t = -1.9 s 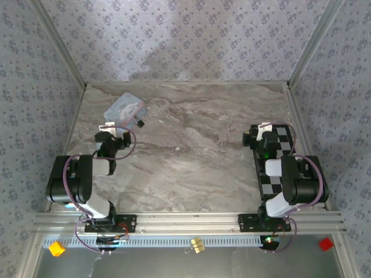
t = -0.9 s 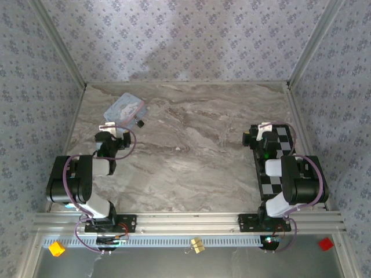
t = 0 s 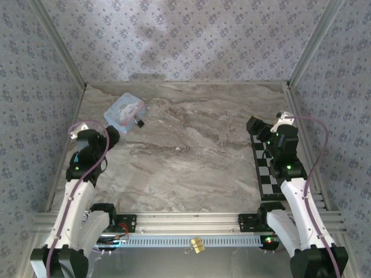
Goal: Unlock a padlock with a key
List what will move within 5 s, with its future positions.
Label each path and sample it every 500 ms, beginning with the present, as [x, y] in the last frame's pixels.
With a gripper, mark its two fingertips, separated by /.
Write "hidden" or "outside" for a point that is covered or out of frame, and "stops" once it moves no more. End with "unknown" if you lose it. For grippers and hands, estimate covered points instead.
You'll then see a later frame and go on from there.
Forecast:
small silver key: [224, 131] hidden [224, 131] [224, 131] [224, 131] hidden hidden hidden [193, 156] [190, 155] [188, 155]
robot's left gripper: [93, 143]/[110, 129] [129, 155]/[147, 151] [130, 153]/[148, 150] [130, 152]/[148, 149] [130, 152]/[148, 149] [130, 152]/[148, 149] [130, 152]/[148, 149] [134, 152]/[151, 149] [154, 151]/[167, 150] [166, 149]/[176, 149] [176, 146]/[183, 145]
robot's right gripper: [251, 118]/[271, 124] [228, 129]/[247, 134] [223, 124]/[236, 128] [228, 128]/[238, 131] [229, 130]/[235, 132] [230, 131]/[233, 132] [229, 129]/[229, 129] [207, 136]/[208, 136] [195, 159]/[195, 159] [192, 158]/[192, 158] [189, 159]/[189, 159]

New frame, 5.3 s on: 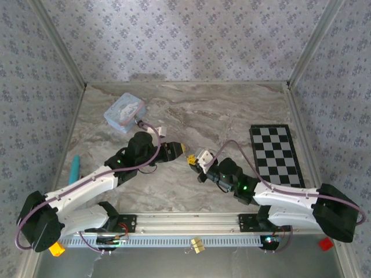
small silver key: [187, 156] [186, 156] [184, 155] [182, 154] [178, 153] [174, 152] [173, 152] [173, 152] [176, 149] [183, 148] [192, 149]
robot's left gripper: [178, 147]/[184, 146] [180, 148]/[183, 147] [181, 148]/[183, 148] [182, 147]/[182, 147] [169, 150]/[169, 150] [170, 150]/[170, 149] [171, 150]/[171, 150] [171, 150]/[171, 149] [174, 149]/[174, 149] [167, 146]/[173, 140] [165, 141]/[176, 143]
robot's right gripper: [187, 160]/[188, 160] [186, 160]/[186, 160] [185, 159]/[185, 158] [184, 158]/[187, 155] [183, 157]/[186, 152] [171, 159]/[173, 155] [172, 157]/[174, 154] [174, 155]/[174, 154] [176, 153]/[177, 152] [184, 148]/[184, 148] [194, 150]/[194, 150]

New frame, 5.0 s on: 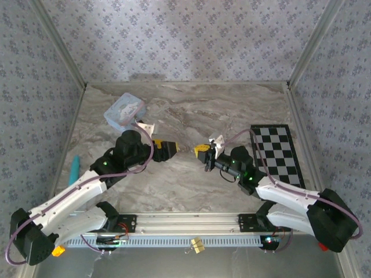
small silver key: [192, 149] [188, 155] [189, 156] [189, 156] [188, 155] [186, 149] [187, 149] [188, 150] [189, 149] [193, 148] [207, 150]
robot's left gripper: [164, 141]/[176, 143] [178, 145]/[185, 150] [186, 150]/[190, 153] [190, 151]/[191, 152] [190, 150]/[190, 150] [184, 141]/[184, 141] [188, 143]/[188, 143] [189, 142]/[189, 142] [190, 142]/[190, 142] [174, 134]/[183, 138] [132, 142]/[149, 135]
robot's right gripper: [195, 150]/[195, 149] [190, 160]/[190, 160] [191, 160]/[191, 160] [191, 160]/[191, 160] [191, 160]/[192, 157] [193, 156]/[197, 149] [189, 153]/[191, 148] [188, 153]/[189, 150] [189, 151]/[189, 151] [193, 146]/[194, 146] [208, 154]/[208, 154]

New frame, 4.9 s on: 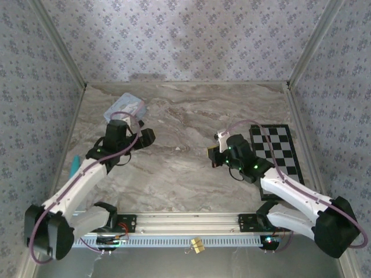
small silver key: [206, 149] [208, 155] [209, 160] [208, 159] [206, 159] [206, 158] [206, 158] [206, 158] [201, 166] [195, 172] [192, 168]
small black padlock: [140, 123] hidden hidden hidden hidden hidden hidden hidden hidden [178, 151] [183, 151]
translucent blue plastic box: [125, 113] [125, 112] [124, 112] [121, 108] [121, 108] [123, 109] [124, 111] [126, 112] [151, 123] [172, 133] [178, 132]
robot's left gripper: [135, 138]/[151, 133] [134, 136]/[148, 130] [135, 127]/[147, 121] [134, 121]/[143, 116] [133, 120]/[141, 115] [132, 118]/[137, 114] [133, 117]/[135, 115] [137, 123]/[139, 121] [162, 140]/[164, 139] [179, 149]/[180, 148] [187, 149]/[188, 148]
robot's right gripper: [207, 151]/[207, 151] [210, 156]/[210, 156] [209, 161]/[209, 161] [208, 161]/[208, 161] [207, 161]/[207, 161] [207, 161]/[207, 161] [207, 161]/[207, 161] [207, 161]/[207, 161] [208, 172]/[208, 172] [196, 175]/[196, 175] [192, 170]/[193, 170]

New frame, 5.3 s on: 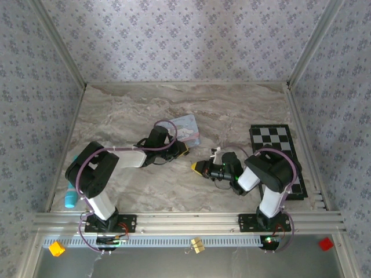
small silver key: [190, 166] [191, 162] [191, 161] [190, 160] [190, 159] [191, 157] stops
robot's left gripper: [187, 149]/[188, 148] [187, 149]/[188, 148] [188, 150]/[189, 149] [189, 150]/[190, 149] [189, 149]/[190, 148] [190, 148]/[191, 147] [192, 147]/[193, 146] [192, 147]/[193, 146] [192, 147]/[194, 146] stops
robot's right gripper: [192, 168]/[192, 168] [193, 163]/[193, 163] [193, 163]/[193, 163] [192, 162]/[192, 162] [192, 161]/[192, 161] [193, 159]/[193, 159] stops

